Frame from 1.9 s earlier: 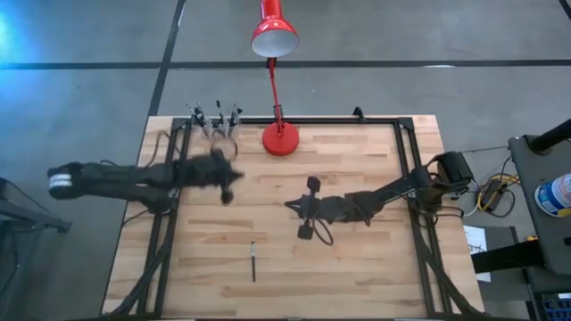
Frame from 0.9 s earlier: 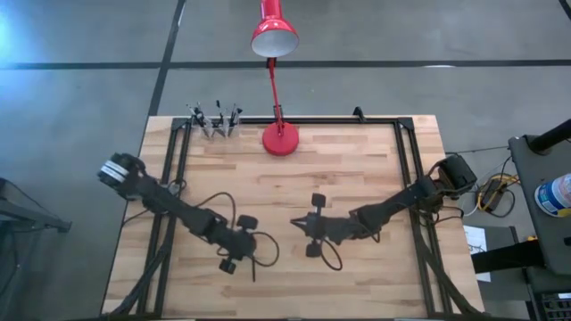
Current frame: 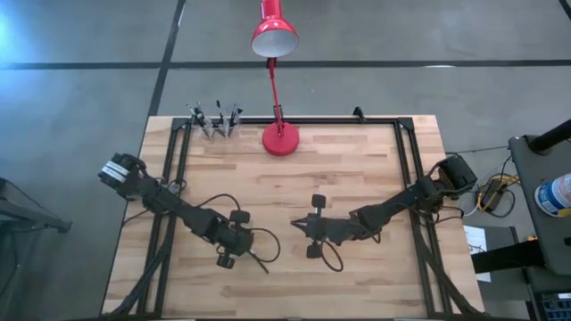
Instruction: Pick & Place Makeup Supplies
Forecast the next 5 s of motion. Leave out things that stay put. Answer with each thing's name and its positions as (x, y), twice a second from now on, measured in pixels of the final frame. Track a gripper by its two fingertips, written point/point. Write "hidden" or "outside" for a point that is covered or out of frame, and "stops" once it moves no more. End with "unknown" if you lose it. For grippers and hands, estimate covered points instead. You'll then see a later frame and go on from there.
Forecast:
black makeup brush: (255, 258) (255, 259) (262, 265) (264, 267) (262, 267) (268, 267) (269, 265) (274, 256) (277, 251) stops
robot's left gripper: (244, 240)/(242, 246) (237, 238)/(237, 238) (247, 246)/(246, 249) (248, 249)/(247, 253) (262, 250)/(261, 255) (265, 256)/(262, 260) (258, 251)/(256, 255) (259, 251)/(259, 251) (265, 246)/(265, 246) stops
robot's right gripper: (291, 223)/(291, 223) (291, 225)/(291, 224) (292, 225)/(292, 225) (292, 228)/(292, 228) (292, 231)/(292, 231) (292, 231)/(292, 231) (292, 231)/(292, 231) (295, 241)/(295, 239) (295, 256)/(295, 247) (293, 252)/(293, 246) (293, 249)/(293, 248)

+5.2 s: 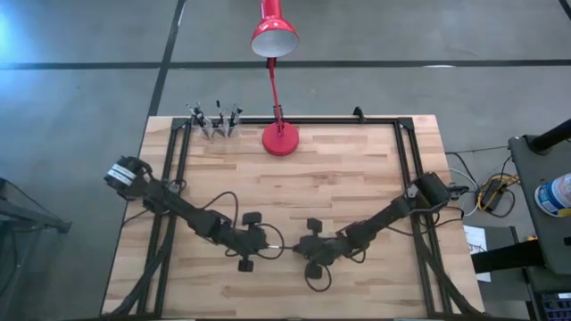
black makeup brush: (280, 248) (282, 228) (277, 220) (270, 222) (270, 222) (269, 217) (265, 193) (246, 145) hidden hidden hidden
robot's left gripper: (268, 247)/(268, 247) (260, 226)/(259, 231) (257, 218)/(255, 224) (267, 220)/(266, 225) (272, 215)/(271, 221) (272, 219)/(272, 220) (270, 194)/(270, 195) (254, 145)/(254, 145) (235, 106)/(236, 107) (232, 109)/(232, 109) (229, 113)/(229, 113)
robot's right gripper: (293, 248)/(293, 248) (293, 232)/(293, 232) (282, 223)/(282, 222) (278, 225)/(279, 224) (278, 225)/(278, 224) (278, 226)/(278, 224) (281, 219)/(284, 210) (286, 216)/(287, 214) stops

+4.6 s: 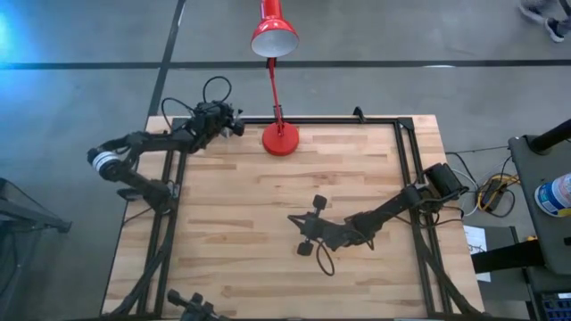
robot's left gripper: (231, 110)/(232, 110) (229, 114)/(230, 114) (228, 118)/(232, 120) (235, 129)/(235, 130) (236, 147)/(236, 147) (233, 156)/(233, 156) (232, 164)/(232, 164) (230, 165)/(230, 165) (227, 166)/(227, 166) (220, 156)/(220, 156) (220, 157)/(220, 157)
robot's right gripper: (288, 216)/(288, 216) (288, 217)/(288, 216) (288, 217)/(288, 217) (291, 218)/(291, 218) (313, 191)/(313, 191) (348, 190)/(348, 190) (363, 186)/(363, 186) (362, 183)/(362, 183) (362, 182)/(362, 182) (365, 171)/(365, 171) (366, 167)/(366, 167)

